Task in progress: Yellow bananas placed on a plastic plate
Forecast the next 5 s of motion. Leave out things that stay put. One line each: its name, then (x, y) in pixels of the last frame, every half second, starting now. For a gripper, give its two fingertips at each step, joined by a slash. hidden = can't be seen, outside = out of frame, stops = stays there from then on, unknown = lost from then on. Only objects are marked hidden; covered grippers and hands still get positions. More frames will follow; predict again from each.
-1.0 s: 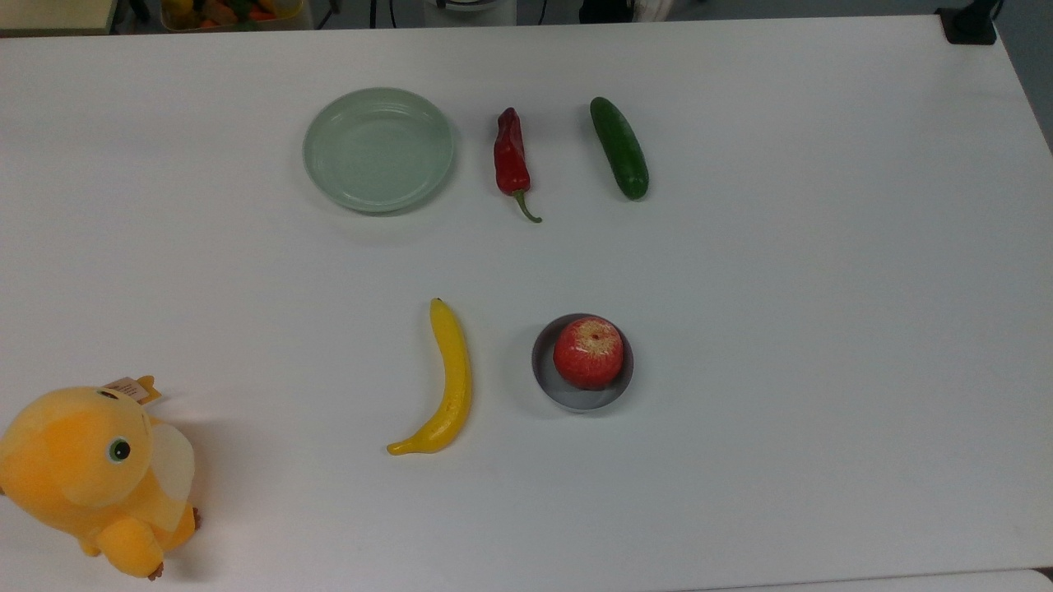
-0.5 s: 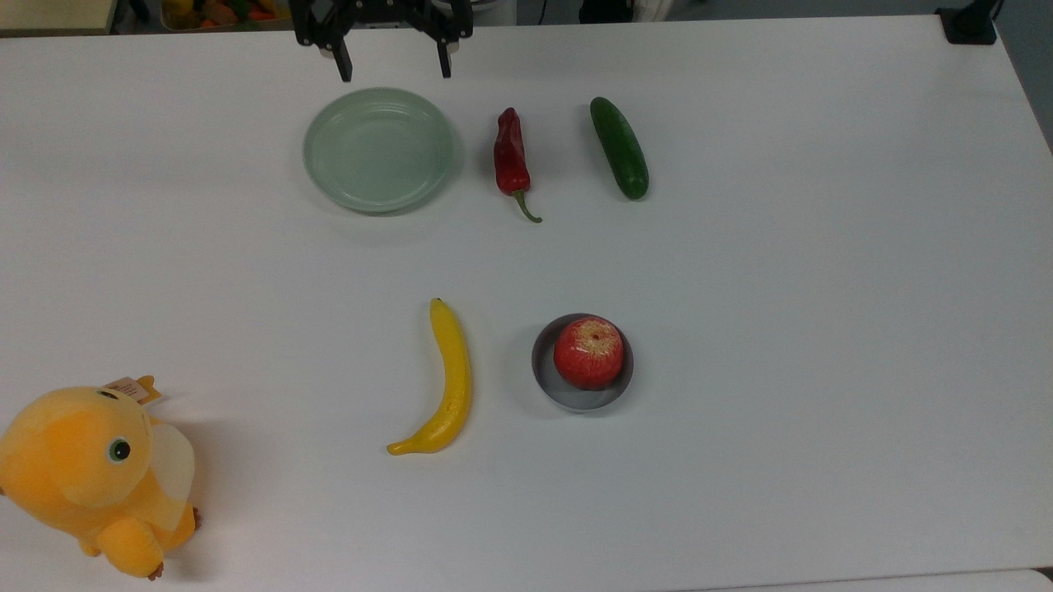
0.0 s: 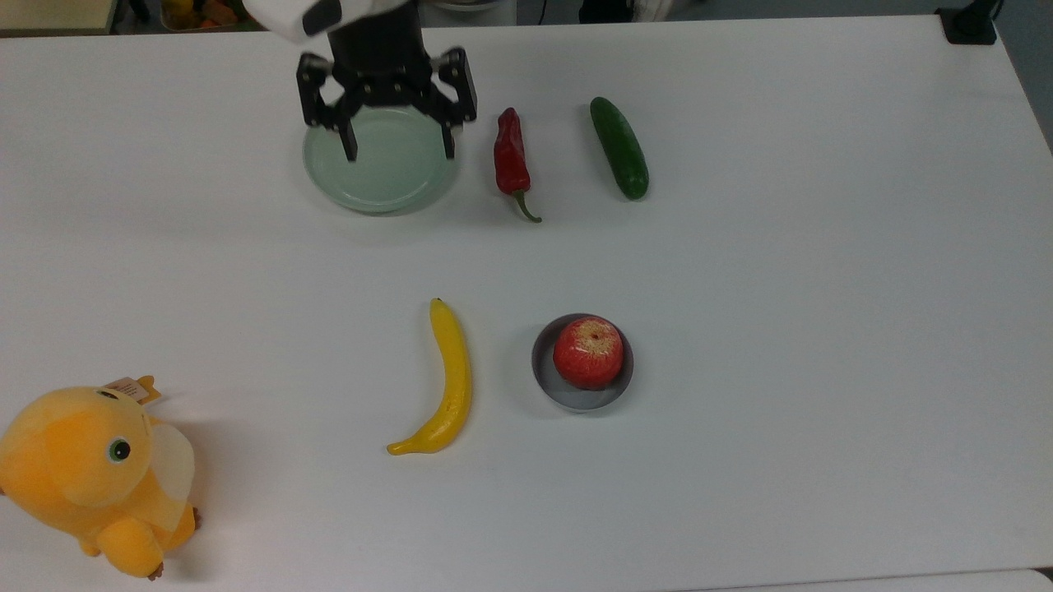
yellow banana: (446, 386) (446, 386) (446, 386) (446, 386) (446, 386) (446, 386) (447, 384) (439, 359) (422, 263) (416, 151) (410, 102)
black two-finger gripper: (352, 159)/(451, 156) (362, 274)/(454, 274) (385, 335)/(473, 336) (394, 364)/(478, 367) (411, 376)/(493, 378) (418, 381)/(492, 381) (439, 385)/(477, 385) (436, 360)/(467, 360) (421, 260)/(454, 260) (415, 142)/(447, 142) (407, 89)/(437, 88)

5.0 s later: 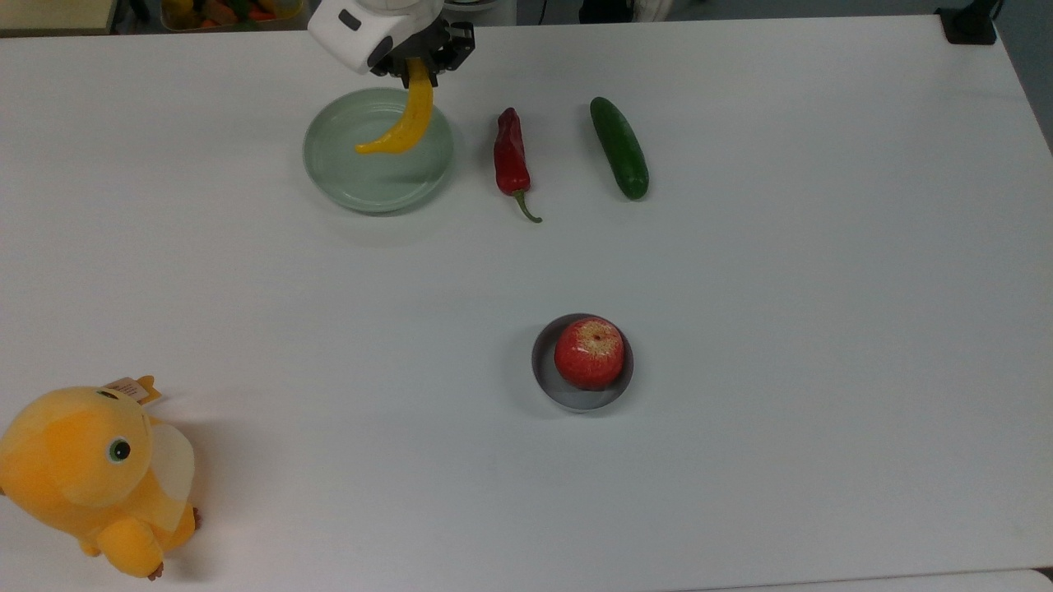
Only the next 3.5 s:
yellow banana: (410, 100) (405, 115) (396, 146) stops
black two-finger gripper: (406, 87)/(436, 85) (402, 103)/(430, 103) (394, 137)/(422, 137) (384, 140)/(430, 138) (367, 133)/(442, 130) (345, 99)/(431, 98) (326, 61)/(425, 57) (332, 56)/(434, 51)

